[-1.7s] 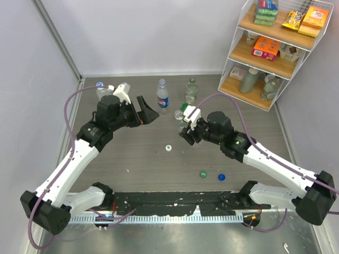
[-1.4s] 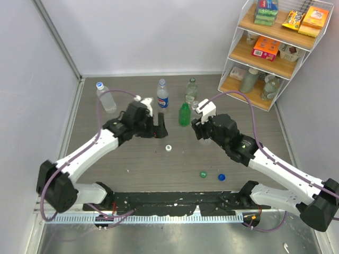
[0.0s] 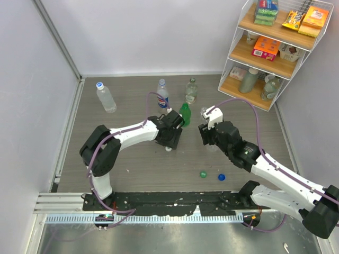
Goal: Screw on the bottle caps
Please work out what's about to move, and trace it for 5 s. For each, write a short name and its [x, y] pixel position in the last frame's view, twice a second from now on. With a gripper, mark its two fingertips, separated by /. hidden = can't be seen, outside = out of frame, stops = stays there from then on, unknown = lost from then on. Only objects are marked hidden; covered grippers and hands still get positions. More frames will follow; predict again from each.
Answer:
white bottle cap: [168, 148] [168, 148] [168, 148] [170, 138] [179, 95] [195, 108] [225, 84] [216, 93] [205, 104] [195, 114] hidden
clear unlabelled plastic bottle: [209, 132] [208, 133] [208, 133] [208, 132] [208, 131] [199, 142] [205, 133] [213, 126] [222, 120] [231, 116] [245, 125]
robot's left gripper: [165, 145]/[174, 148] [165, 145]/[172, 148] [166, 146]/[171, 148] [168, 141]/[172, 142] [177, 92]/[179, 96] [171, 117]/[170, 121] [172, 116]/[170, 131] [171, 104]/[176, 127] [172, 102]/[182, 116] [188, 108]/[200, 119] [209, 102]/[222, 111]
robot's right gripper: [202, 131]/[212, 126] [202, 132]/[212, 126] [201, 132]/[211, 126] [201, 132]/[211, 126] [198, 131]/[207, 124] [190, 147]/[193, 135] [194, 138]/[200, 127] [205, 120]/[216, 114] [217, 114]/[228, 113] [226, 109]/[237, 111] [240, 118]/[252, 121]

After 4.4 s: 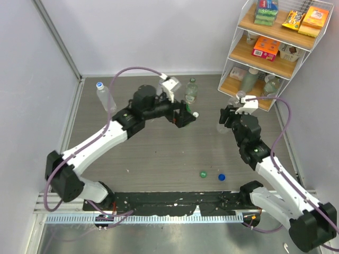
white bottle cap: [195, 114] hidden hidden hidden hidden hidden hidden hidden hidden [197, 150] [194, 153]
clear unlabelled plastic bottle: [229, 115] [246, 125] [243, 126] [244, 127] [244, 128] [243, 128] [243, 128] [243, 128] [246, 128] [245, 128] [243, 128]
robot's left gripper: [184, 107]/[196, 118] [209, 103]/[223, 112] [206, 111]/[220, 120] [203, 104]/[214, 109] [195, 109]/[203, 112] [193, 110]/[200, 112] [195, 113]/[199, 115] [202, 119]/[202, 119] [216, 129]/[216, 129] [198, 148]/[198, 148] [197, 150]/[197, 150]
robot's right gripper: [223, 109]/[235, 110] [239, 117]/[251, 120] [236, 122]/[248, 125] [238, 120]/[250, 122] [237, 120]/[249, 123] [236, 121]/[248, 123] [236, 121]/[248, 123] [236, 121]/[248, 123] [240, 121]/[252, 124] [239, 121]/[251, 124] [237, 122]/[248, 124]

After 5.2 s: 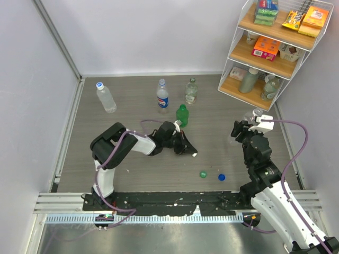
white bottle cap: [194, 155] [187, 151] [173, 148] [161, 147] [157, 149] [155, 148] [153, 146] stops
robot's left gripper: [196, 151]/[196, 151] [188, 147]/[188, 147] [175, 148]/[177, 146] [157, 145]/[164, 141] [143, 147]/[151, 144] [149, 150]/[152, 149] [150, 147]/[150, 147] [139, 149]/[145, 147] [144, 133]/[156, 131] [148, 140]/[156, 140] [150, 143]/[155, 143]

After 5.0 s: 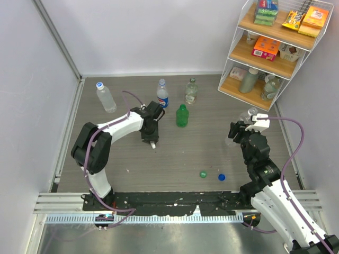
white bottle cap: [153, 145] [156, 145] [168, 145] [178, 146] [178, 147] stops
clear unlabelled plastic bottle: [239, 130] [239, 130] [239, 130] [239, 130] [239, 130] [233, 132] [210, 138] [209, 141] stops
robot's left gripper: [150, 143]/[155, 142] [153, 144]/[155, 144] [172, 141]/[173, 141] [178, 144]/[179, 144] [172, 144]/[177, 143] [164, 142]/[176, 141] [164, 137]/[179, 141] [168, 142]/[181, 147] [172, 146]/[181, 150] [173, 147]/[180, 150] [176, 146]/[181, 149]
robot's right gripper: [233, 124]/[244, 125] [233, 123]/[244, 125] [233, 123]/[245, 125] [233, 123]/[245, 125] [233, 123]/[244, 124] [231, 123]/[243, 124] [198, 141]/[205, 134] [194, 150]/[201, 142] [199, 144]/[207, 136] stops

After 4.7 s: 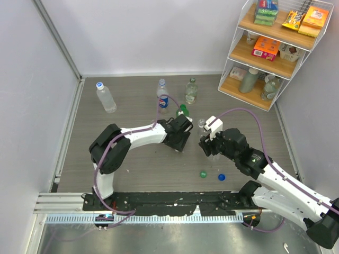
white bottle cap: [178, 148] [178, 149] hidden [176, 126] [176, 133] [176, 134] [177, 135] [180, 136] [181, 135] [180, 128] [182, 120]
clear unlabelled plastic bottle: [209, 143] [209, 143] [207, 143] [198, 147] [198, 148] [198, 145] [200, 145] [203, 147] [204, 148] [197, 141] [195, 135]
robot's left gripper: [174, 147]/[181, 150] [177, 147]/[181, 149] [167, 127]/[172, 128] [173, 124]/[177, 125] [174, 131]/[177, 132] [174, 131]/[177, 132] [173, 132]/[176, 133] [177, 133]/[180, 135] [179, 135]/[181, 136] [179, 135]/[183, 139] [170, 131]/[179, 137]
robot's right gripper: [200, 143]/[209, 136] [200, 143]/[209, 136] [199, 144]/[206, 136] [189, 152]/[191, 141] [190, 153]/[191, 142] [189, 150]/[191, 139] [191, 150]/[193, 139] [193, 151]/[196, 140] [192, 152]/[196, 141] [186, 144]/[189, 133] [183, 134]/[189, 123]

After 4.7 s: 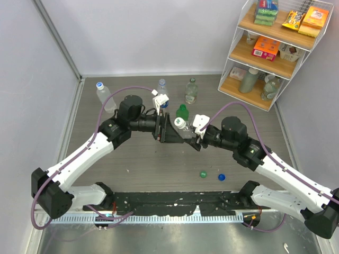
white bottle cap: [180, 123] [184, 118] [188, 112] hidden hidden hidden hidden hidden hidden [182, 126] [183, 125]
clear unlabelled plastic bottle: [194, 137] [196, 133] [197, 130] [198, 129] [198, 129] [198, 129] [198, 129] [197, 130] [195, 136] [193, 143] [193, 141]
robot's left gripper: [178, 136]/[184, 140] [163, 117]/[175, 121] [168, 111]/[187, 111] [171, 110]/[190, 109] [177, 107]/[194, 106] [181, 108]/[194, 108] [183, 109]/[193, 109] [185, 111]/[192, 111] [182, 121]/[187, 122] [181, 125]/[185, 127] [182, 127]/[186, 131]
robot's right gripper: [183, 139]/[187, 127] [186, 132]/[193, 122] [186, 127]/[194, 118] [187, 127]/[196, 119] [187, 127]/[195, 119] [187, 127]/[195, 119] [187, 127]/[195, 119] [187, 128]/[195, 119] [184, 138]/[191, 128] [180, 145]/[185, 134] [182, 149]/[185, 138]

